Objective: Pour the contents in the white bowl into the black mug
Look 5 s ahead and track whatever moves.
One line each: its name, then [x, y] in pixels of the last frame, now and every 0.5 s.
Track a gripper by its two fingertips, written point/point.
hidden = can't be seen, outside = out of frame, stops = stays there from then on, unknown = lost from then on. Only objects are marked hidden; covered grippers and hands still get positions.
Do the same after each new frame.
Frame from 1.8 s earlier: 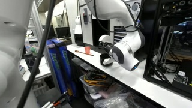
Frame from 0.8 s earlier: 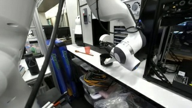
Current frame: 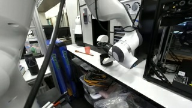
white bowl: [103, 40] [99, 39] [95, 42] [91, 44] [89, 42] [89, 40] [93, 38] [96, 38] [97, 41] [98, 42] [98, 43]
gripper: [98, 43]/[97, 43] [94, 42]/[94, 43] [90, 45]/[90, 46] [86, 48]/[86, 48] [84, 48]/[83, 48] [82, 45]/[82, 45] [85, 39]/[85, 39] [91, 38]/[90, 38] [91, 40]/[91, 40] [93, 42]/[93, 42] [92, 42]/[92, 42]

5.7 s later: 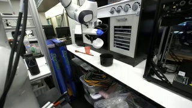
white bowl: [98, 43] [97, 45] [97, 47] [96, 50] [95, 54] [95, 54] [95, 54] stops
gripper: [92, 43]/[92, 43] [89, 44]/[89, 44] [91, 46]/[91, 46] [91, 49]/[91, 49] [90, 52]/[90, 52] [90, 53]/[90, 53] [91, 53]/[90, 53] [91, 53]/[91, 53] [92, 54]/[92, 54] [92, 55]/[91, 55] [94, 54]/[90, 54]

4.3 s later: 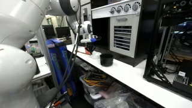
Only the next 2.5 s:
gripper: [92, 55]/[91, 55] [93, 55]/[90, 55] [94, 48]/[87, 49] [89, 41]/[83, 43] [89, 40]/[82, 41] [92, 40]/[85, 40]

